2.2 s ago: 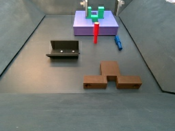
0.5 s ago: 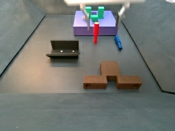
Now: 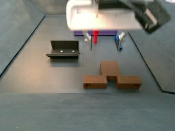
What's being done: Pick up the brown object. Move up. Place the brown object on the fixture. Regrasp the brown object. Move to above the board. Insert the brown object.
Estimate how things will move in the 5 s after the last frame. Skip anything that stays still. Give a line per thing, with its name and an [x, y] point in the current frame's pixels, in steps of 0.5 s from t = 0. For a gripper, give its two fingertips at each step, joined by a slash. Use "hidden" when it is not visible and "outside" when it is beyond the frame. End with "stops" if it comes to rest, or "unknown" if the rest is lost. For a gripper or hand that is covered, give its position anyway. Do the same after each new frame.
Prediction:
brown T-shaped block: [112, 76] [112, 76] [112, 76] [112, 76] [112, 76] [111, 77] [112, 78] [112, 78] [109, 71] [106, 62] [102, 54]
gripper: [90, 48]/[116, 49] [93, 55]/[118, 56] [94, 60]/[117, 60] [96, 64]/[118, 63] [96, 67]/[118, 67] [102, 67]/[112, 67] [103, 68]/[113, 68] [103, 68]/[113, 68] [102, 61]/[113, 61] [102, 54]/[113, 54] [98, 43]/[109, 44]

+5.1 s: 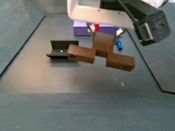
brown T-shaped block: [102, 52] [91, 44] [80, 35] [76, 26] [73, 26] [69, 33] [64, 36] [59, 38] [58, 40] [59, 42] [60, 45]
gripper: [96, 40]/[108, 42] [89, 29]/[100, 32] [80, 18]/[91, 22] [74, 6]/[84, 9] [72, 7]/[83, 8] [68, 18]/[78, 19] [61, 21]/[70, 22] [56, 23]/[65, 24] [54, 25]/[63, 27] [56, 27]/[65, 29] [58, 32]/[66, 33]

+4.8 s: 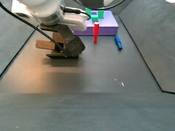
brown T-shaped block: [60, 44] [60, 46] [63, 45] stops
gripper: [57, 30]/[66, 31] [58, 32]/[67, 34] [51, 28]/[71, 32] [43, 11]/[65, 16] [33, 6]/[56, 12] [26, 5]/[50, 11] [29, 4]/[54, 9] [46, 11]/[67, 11] [50, 17]/[72, 16] [50, 22]/[71, 22] [46, 24]/[67, 24]

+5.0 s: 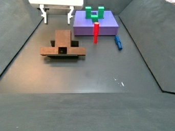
brown T-shaped block: [63, 45] [63, 45] [63, 45] [63, 45] [63, 45] [63, 45] [63, 45] [64, 44] [65, 43] [66, 42] [64, 21]
gripper: [46, 24]/[67, 24] [48, 30]/[69, 29] [52, 30]/[73, 29] [54, 32]/[74, 31] [53, 37]/[72, 35] [53, 38]/[72, 36] [53, 39]/[72, 37] [60, 38]/[68, 36] [60, 36]/[69, 35] [61, 35]/[70, 34] [58, 13]/[68, 12]

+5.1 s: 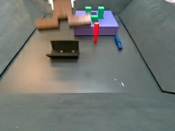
brown T-shaped block: [63, 16] hidden hidden hidden hidden hidden hidden [98, 0] [97, 0] [96, 1] [94, 3]
gripper: [57, 5]/[67, 4] outside outside outside outside outside outside outside outside outside outside

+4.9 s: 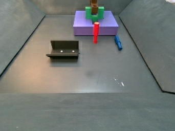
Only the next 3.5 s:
brown T-shaped block: [94, 3] [95, 4] [95, 2] [96, 5] [95, 11] [95, 13] [95, 14] [95, 15]
gripper: outside outside outside outside outside/[95, 2] [94, 3]/[95, 5] [94, 3]/[94, 5] [93, 6]/[93, 8]

